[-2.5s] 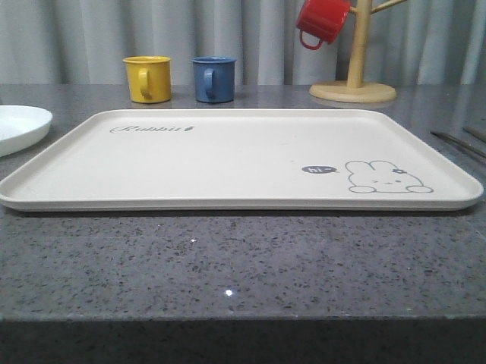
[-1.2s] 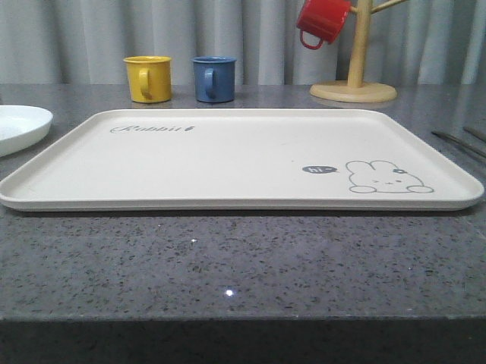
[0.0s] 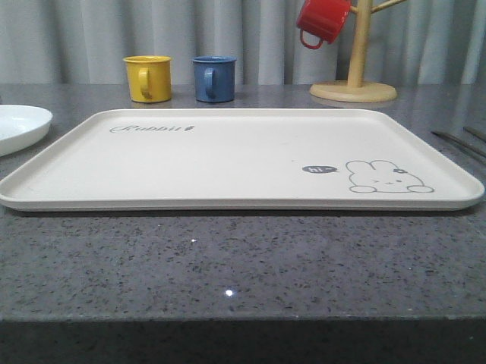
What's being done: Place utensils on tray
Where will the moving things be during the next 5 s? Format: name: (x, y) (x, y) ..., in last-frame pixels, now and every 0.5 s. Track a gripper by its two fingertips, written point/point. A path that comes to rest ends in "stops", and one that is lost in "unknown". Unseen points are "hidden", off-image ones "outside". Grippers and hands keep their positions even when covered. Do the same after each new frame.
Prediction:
white plate: (17, 130) (17, 130) (17, 130) (20, 130) (55, 133) (99, 136) (138, 141) (148, 155) stops
robot's left gripper: outside outside outside outside outside (13, 45)/(14, 45) (89, 118)/(90, 118) (86, 123)/(110, 116) (40, 15)/(69, 16) outside outside

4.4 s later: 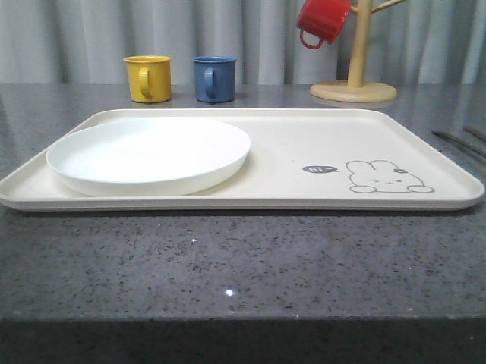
metal fork: (465, 145) (465, 145) (465, 145) (465, 145) (465, 145) (465, 142) (465, 139) (453, 118) (360, 118) (307, 159) (303, 160)
robot's right gripper: outside outside outside outside (479, 146)/outside (480, 157)/outside outside (460, 119)/(467, 119) (341, 109)/(348, 110) (301, 147)/(308, 148) (285, 142)/(310, 148)

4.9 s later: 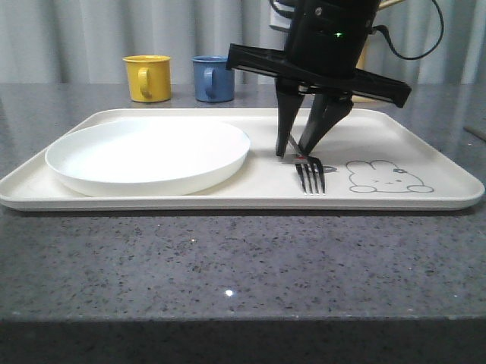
pair of metal chopsticks: (477, 134) (477, 134) (477, 134) (477, 134) (477, 134) (477, 134) (477, 134) (475, 135) (433, 130) (374, 138) (349, 148)
robot's right gripper: (288, 143)/(309, 148) (295, 107)/(325, 113) (420, 70)/(456, 68) outside outside outside outside outside (460, 130)/(475, 132) (370, 126)/(384, 130) (348, 140)/(362, 144)

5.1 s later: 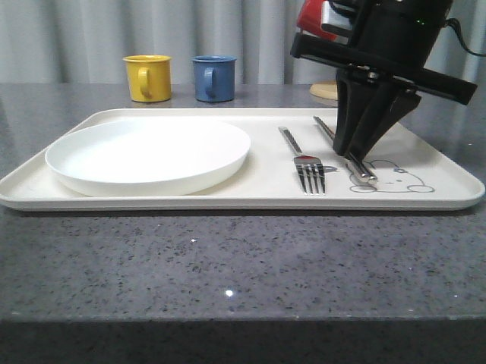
robot's right gripper: (344, 143)/(360, 147) (340, 139)/(361, 146) (377, 64)/(399, 70) outside outside outside outside outside outside outside outside

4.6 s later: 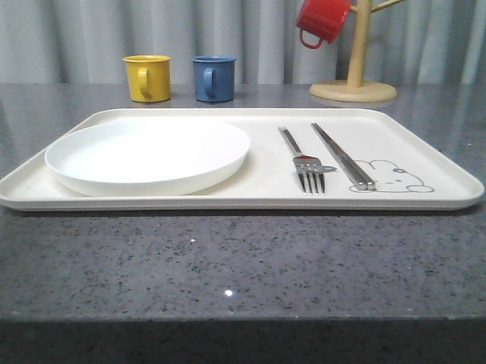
metal spoon: hidden hidden (405, 140) (403, 143) (400, 149) (398, 154) stops
robot's right gripper: outside outside (415, 117)/(421, 118) (383, 133)/(389, 135) (379, 129)/(390, 132) (374, 138)/(395, 142) (409, 75)/(431, 77) outside outside outside outside

